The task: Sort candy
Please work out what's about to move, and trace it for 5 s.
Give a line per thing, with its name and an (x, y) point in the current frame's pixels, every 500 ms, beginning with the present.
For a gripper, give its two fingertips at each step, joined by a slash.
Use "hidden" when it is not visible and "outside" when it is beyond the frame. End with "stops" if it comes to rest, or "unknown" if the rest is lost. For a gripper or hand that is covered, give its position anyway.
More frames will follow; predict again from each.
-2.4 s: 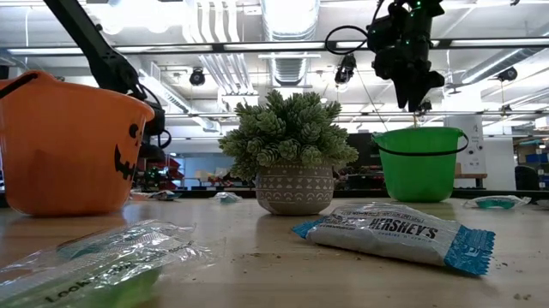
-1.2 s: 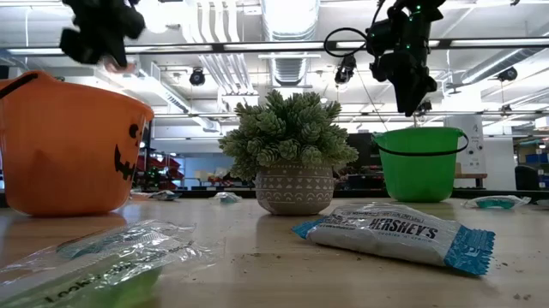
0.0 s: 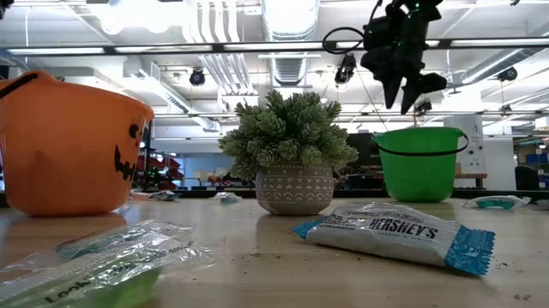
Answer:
white and blue Hershey's bar: (395, 237) (395, 237) (395, 237) (395, 237) (395, 237) (395, 237) (395, 237) (395, 237) (397, 184) (400, 118) (389, 99)
robot's left gripper: outside outside outside (18, 7)/outside (44, 2)/outside (44, 2)/outside (43, 2)/outside (43, 1)/outside (43, 1)/outside (39, 0)/outside (42, 7)/outside
robot's right gripper: (390, 109)/(402, 115) (387, 107)/(400, 113) (380, 51)/(391, 66) outside/(372, 14) outside (351, 47)/(372, 78) (358, 54)/(380, 94) (380, 113)/(403, 147) (413, 154)/(420, 164) (393, 31)/(393, 31) (397, 50)/(398, 51)

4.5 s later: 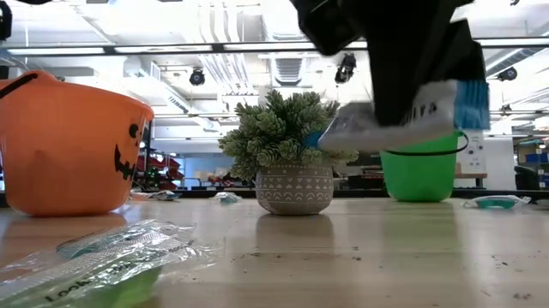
white and blue Hershey's bar: (400, 118) (389, 99) (382, 86) (391, 94) (407, 107) hidden hidden hidden hidden hidden hidden
robot's left gripper: (39, 0)/outside (42, 7)/outside (63, 22)/(55, 10) (85, 30)/(85, 20) (88, 32)/(89, 23) (103, 29)/(106, 21) (92, 44)/(98, 38) (97, 35)/(107, 28) (91, 40)/(102, 33) (104, 33)/(115, 28) (130, 11)/(142, 5)
robot's right gripper: (393, 31)/(393, 31) (397, 50)/(398, 51) (378, 78)/(378, 78) (396, 91)/(396, 91) (415, 117)/(416, 117) (405, 119)/(412, 120) (402, 119)/(409, 120) (392, 119)/(400, 121) (386, 119)/(394, 120) stops

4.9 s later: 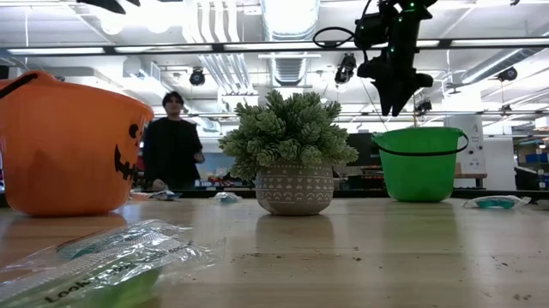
robot's left gripper: (129, 16)/(141, 10) (132, 28)/(143, 27) (151, 91)/(161, 88) (157, 122)/(169, 119) (165, 148)/(177, 147) (155, 154)/(166, 153) (136, 147)/(136, 144) (127, 166)/(126, 161) (157, 171)/(160, 169) (143, 170)/(154, 169) (154, 171)/(170, 171)

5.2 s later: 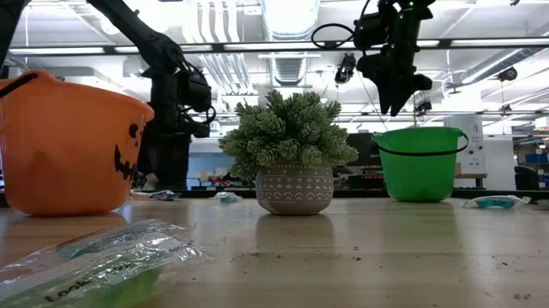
white and blue wrapped candy bar: (165, 195) (165, 195) (165, 195) (165, 195) (165, 195) (165, 195) (165, 195) (165, 195) (166, 195) (170, 188) (180, 171)
robot's left gripper: (153, 171)/(168, 171) (152, 171)/(170, 171) (149, 188)/(168, 189) (166, 189)/(184, 189) (163, 189)/(180, 188) (161, 187)/(178, 187) (161, 187)/(179, 187) (156, 188)/(173, 188) (155, 198)/(172, 198) (165, 197)/(165, 197) (173, 183)/(174, 183)

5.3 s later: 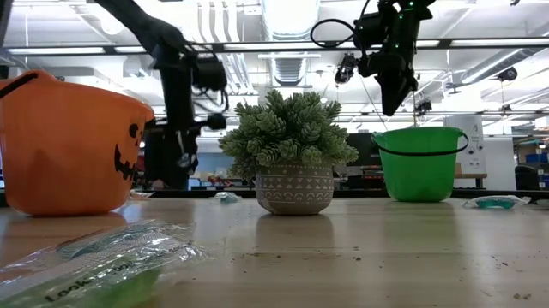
white and blue wrapped candy bar: (186, 161) (199, 121) (220, 87) (224, 73) (234, 56) (239, 44) (239, 46) (239, 47) (245, 49) (274, 70) (314, 85)
robot's left gripper: (184, 163)/(185, 163) (199, 124)/(199, 124) (216, 92)/(217, 92) (220, 77)/(220, 76) (231, 60)/(232, 59) (238, 48)/(238, 47) (238, 47)/(238, 46) (238, 48)/(238, 47) (236, 41)/(238, 31) (226, 50)/(228, 37) (210, 68)/(213, 61)
robot's right gripper: (386, 115)/(389, 118) (383, 115)/(386, 118) (347, 98)/(352, 105) (295, 40)/(300, 56) (277, 27)/(284, 44) (254, 21)/(260, 40) (242, 28)/(249, 46) (243, 38)/(244, 41) (245, 40)/(246, 41) (254, 51)/(255, 52) (316, 85)/(316, 86)

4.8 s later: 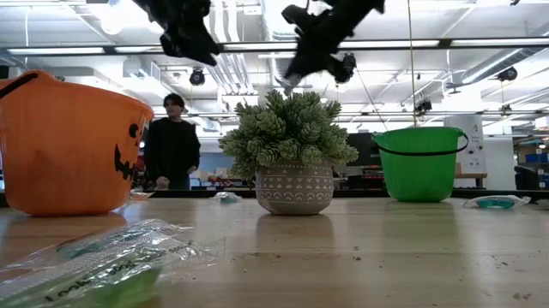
white and blue wrapped candy bar: (291, 83) (350, 89) (409, 94) (424, 111) (425, 125) (419, 126) hidden hidden hidden hidden hidden
robot's left gripper: (214, 63)/(217, 54) (193, 78)/(196, 71) (187, 83)/(194, 78) (180, 84)/(188, 83) (179, 85)/(187, 84) (178, 85)/(185, 84) (177, 85)/(185, 84) (178, 85)/(186, 84) (178, 85)/(184, 85) (174, 88)/(177, 88) (172, 89)/(176, 89)
robot's right gripper: (285, 74)/(286, 74) (346, 85)/(347, 85) (400, 95)/(400, 95) (414, 109)/(415, 110) (420, 130)/(422, 130) (409, 126)/(414, 128) (398, 116)/(404, 119) (372, 94)/(378, 98) (383, 89)/(388, 94) (425, 71)/(429, 76) (489, 120)/(492, 121)

